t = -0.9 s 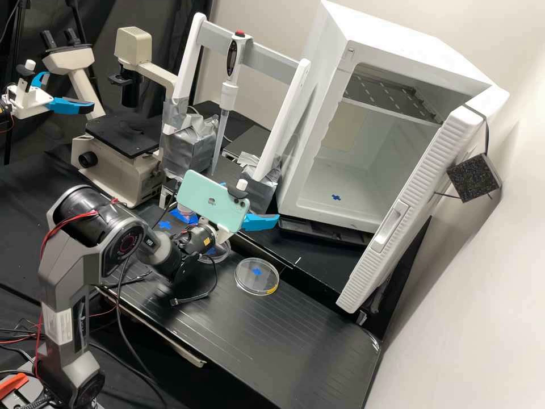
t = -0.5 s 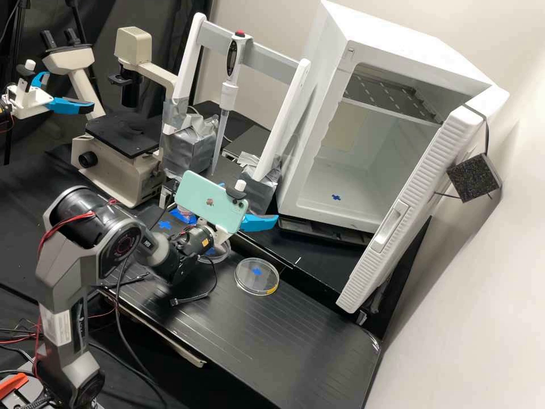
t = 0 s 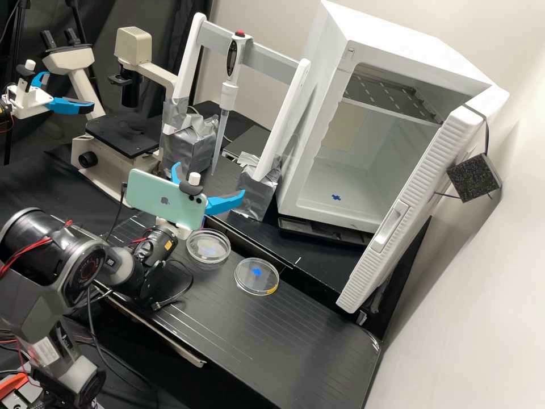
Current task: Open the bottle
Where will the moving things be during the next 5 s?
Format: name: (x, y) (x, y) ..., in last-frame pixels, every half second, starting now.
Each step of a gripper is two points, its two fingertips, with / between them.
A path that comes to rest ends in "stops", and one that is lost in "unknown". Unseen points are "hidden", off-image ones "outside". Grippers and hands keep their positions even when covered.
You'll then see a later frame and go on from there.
white bottle cap: hidden (187, 200) (187, 200) (187, 200) (187, 200) (187, 200) (187, 200) (187, 200) (187, 199) (186, 191) (177, 193)
robot's right gripper: (246, 195)/(180, 165) (229, 202)/(162, 179) (223, 203)/(156, 182) (194, 192)/(185, 189) (190, 190)/(180, 188) (194, 189)/(185, 186) (196, 192)/(187, 189) (196, 192)/(187, 189) (196, 192)/(187, 189) (196, 184)/(187, 181) (186, 184)/(177, 181)

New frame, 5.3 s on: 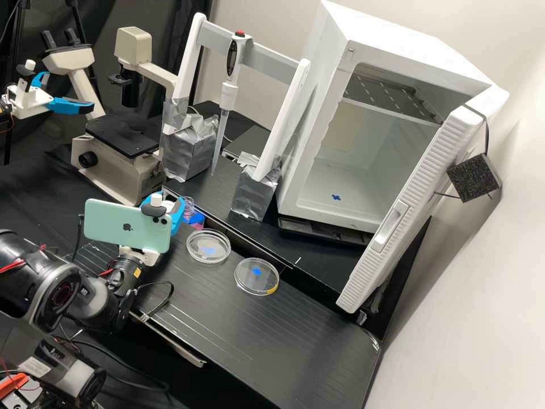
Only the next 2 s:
robot's right gripper: (177, 199)/(167, 197) (170, 204)/(160, 202) (201, 218)/(128, 200) (201, 201)/(125, 184) (237, 203)/(165, 164)

